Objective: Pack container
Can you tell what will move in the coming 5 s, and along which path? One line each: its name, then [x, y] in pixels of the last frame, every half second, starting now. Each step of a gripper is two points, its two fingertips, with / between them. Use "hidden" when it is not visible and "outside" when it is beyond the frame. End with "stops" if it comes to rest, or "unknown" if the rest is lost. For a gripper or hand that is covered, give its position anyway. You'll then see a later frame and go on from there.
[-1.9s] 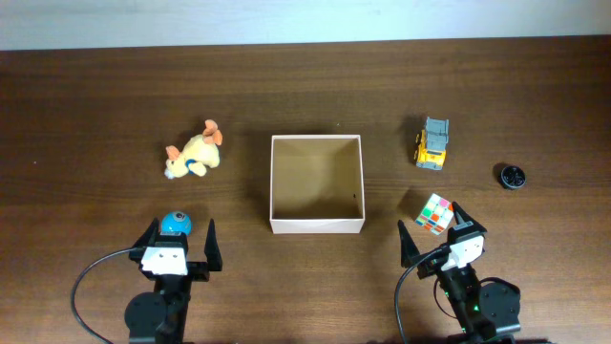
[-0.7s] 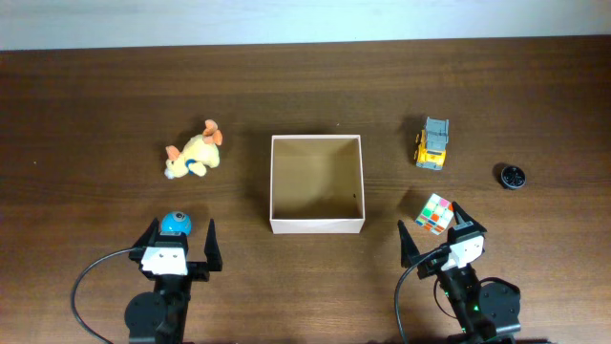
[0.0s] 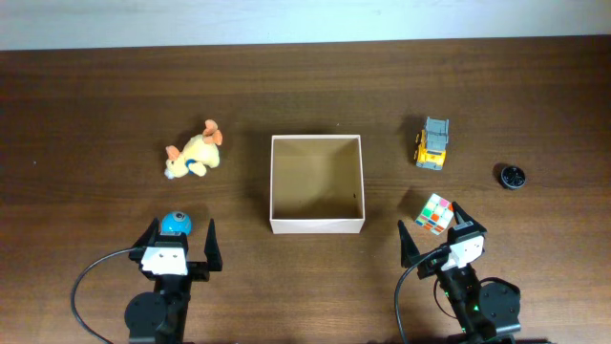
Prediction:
robot's right gripper: [401, 221]/[449, 205] [401, 221]/[448, 205] [404, 220]/[451, 205] [411, 219]/[459, 210] [432, 212]/[486, 205] [388, 205]/[430, 190] [399, 194]/[439, 214] [425, 193]/[464, 224] [417, 197]/[454, 227] [437, 196]/[473, 223] [411, 196]/[449, 215]

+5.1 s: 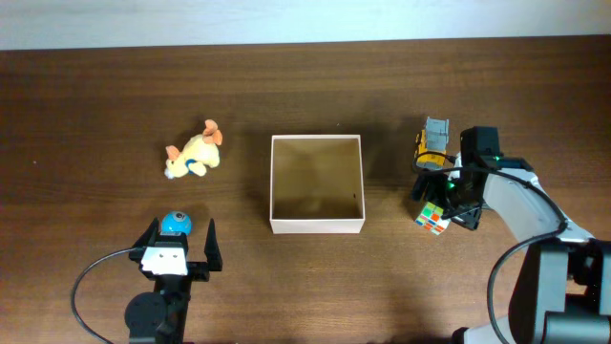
multicolored puzzle cube: [435, 214] [435, 214] [435, 214] [432, 214] [424, 214] [422, 215] [423, 216] [422, 216] [420, 216] [418, 215] [417, 187]
robot's right gripper: [411, 197]/[449, 216] [418, 203]/[453, 222] [424, 204]/[455, 220] [424, 197]/[453, 213] [404, 196]/[433, 208] [409, 207]/[440, 215] [404, 210]/[435, 212] [400, 216]/[432, 218] [403, 216]/[429, 218] [405, 215]/[426, 216] [406, 205]/[427, 207]

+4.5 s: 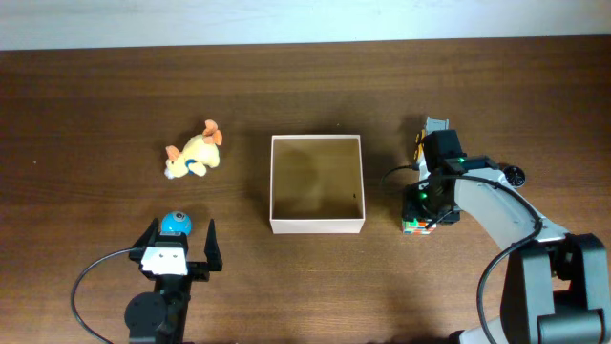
multicolored puzzle cube: [418, 215] [417, 187] [415, 160] hidden [289, 179] stops
robot's right gripper: [405, 215]/[426, 216] [406, 205]/[427, 207] [401, 158]/[424, 158] [325, 152]/[350, 145] [320, 155]/[344, 148] [285, 155]/[311, 147] [291, 163]/[316, 157] [298, 171]/[323, 165] [289, 164]/[315, 161] [288, 167]/[314, 169] [283, 172]/[313, 175]

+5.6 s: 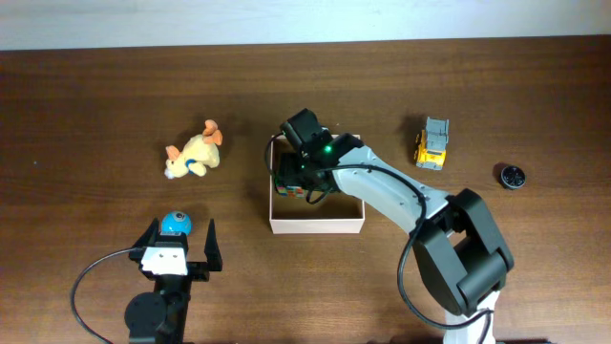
multicolored puzzle cube: [291, 180] [293, 179] [304, 174] [316, 173] [321, 173] [320, 173] [317, 173] [315, 173] [314, 173] [314, 173] [322, 173]
robot's right gripper: [282, 176]/[314, 179] [292, 174]/[324, 176] [304, 169]/[336, 169] [317, 168]/[349, 166] [321, 168]/[341, 164] [312, 171]/[326, 168] [308, 170]/[322, 165] [302, 166]/[314, 160] [279, 172]/[290, 165] [279, 177]/[290, 170] [290, 174]/[300, 168]

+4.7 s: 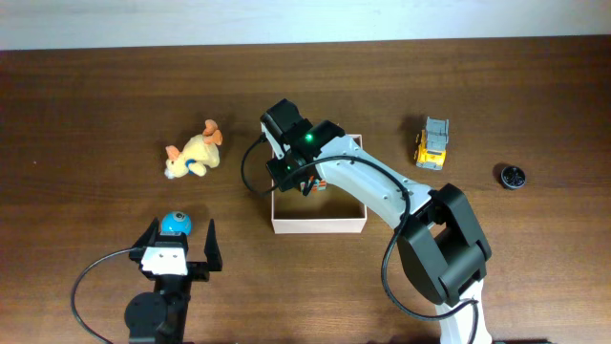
multicolored puzzle cube: [314, 173] [327, 173] [339, 173] [347, 174] [348, 173] [348, 173] hidden hidden hidden [343, 167] [347, 166]
robot's right gripper: [280, 176]/[291, 170] [297, 172]/[308, 166] [310, 174]/[321, 168] [316, 183]/[326, 177] [312, 186]/[322, 180] [319, 197]/[331, 191] [326, 188]/[338, 181] [331, 189]/[342, 182] [313, 193]/[326, 184] [301, 185]/[313, 176] [314, 177]/[327, 169]

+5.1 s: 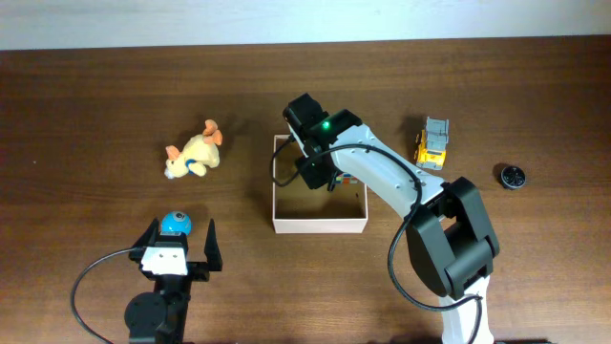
robot's right gripper: [316, 177]/[329, 169] [315, 179]/[330, 170] [296, 166]/[331, 143] [369, 120]/[416, 109] [404, 120]/[452, 121] [401, 151]/[444, 155] [404, 153]/[445, 157] [406, 148]/[445, 151] [415, 143]/[451, 149] [428, 144]/[452, 149] [429, 144]/[450, 148]

